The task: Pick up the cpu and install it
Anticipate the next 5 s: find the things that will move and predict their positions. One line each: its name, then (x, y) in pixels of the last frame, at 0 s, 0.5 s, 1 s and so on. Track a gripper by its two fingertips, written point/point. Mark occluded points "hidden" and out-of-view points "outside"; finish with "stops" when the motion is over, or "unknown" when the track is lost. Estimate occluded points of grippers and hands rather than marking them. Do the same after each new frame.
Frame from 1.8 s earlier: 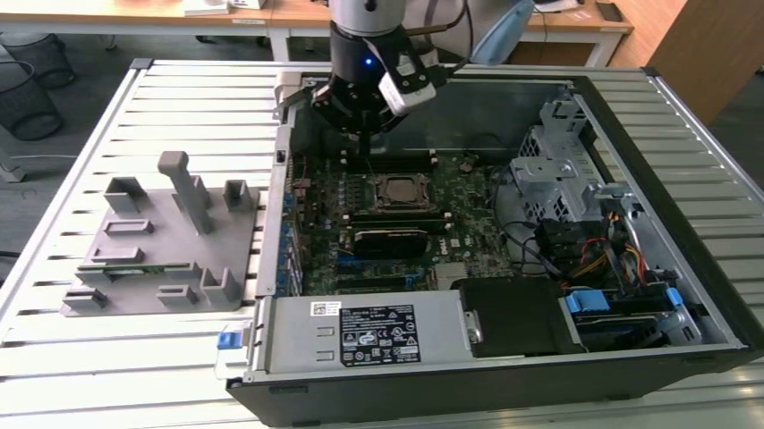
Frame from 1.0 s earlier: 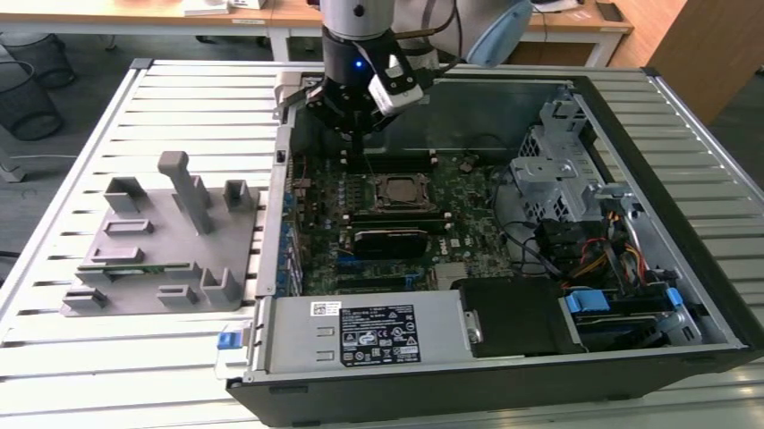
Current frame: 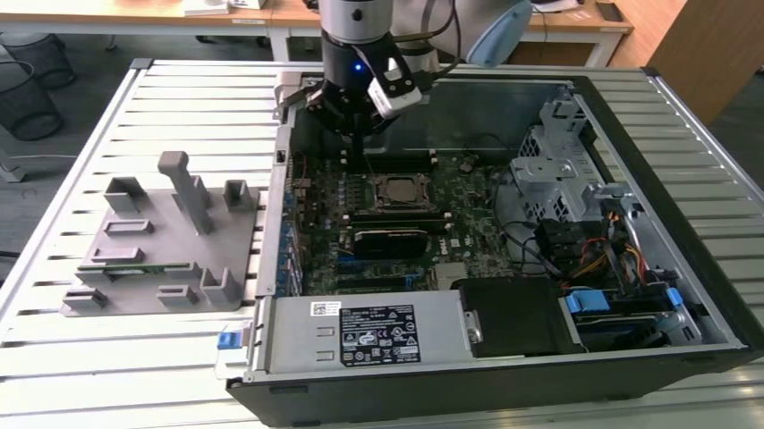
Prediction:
metal CPU socket lever: (368, 163) (368, 163) (368, 163) (368, 163) (368, 163) (368, 163) (368, 163) (368, 163) (368, 163) (373, 161) (383, 162)
gripper: (358, 158)/(357, 158) (355, 158)/(355, 158) (354, 158)/(354, 158) (352, 157)/(352, 157) (351, 156)/(350, 156) (351, 155)/(350, 155) (351, 156)/(350, 156) (352, 155)/(351, 155) (359, 155)/(359, 155) (370, 155)/(370, 155) (376, 153)/(376, 153)

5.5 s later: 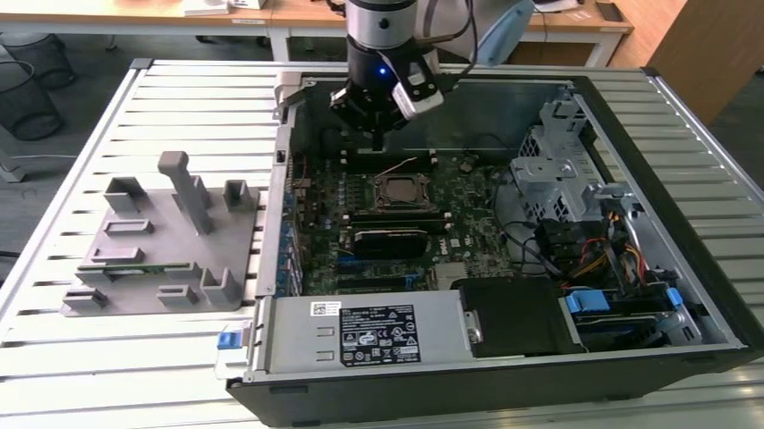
gripper: (377, 152)/(376, 152) (380, 154)/(379, 154) (385, 156)/(385, 156) (387, 159)/(387, 159) (390, 161)/(389, 161) (395, 162)/(395, 162) (398, 164)/(397, 164) stops

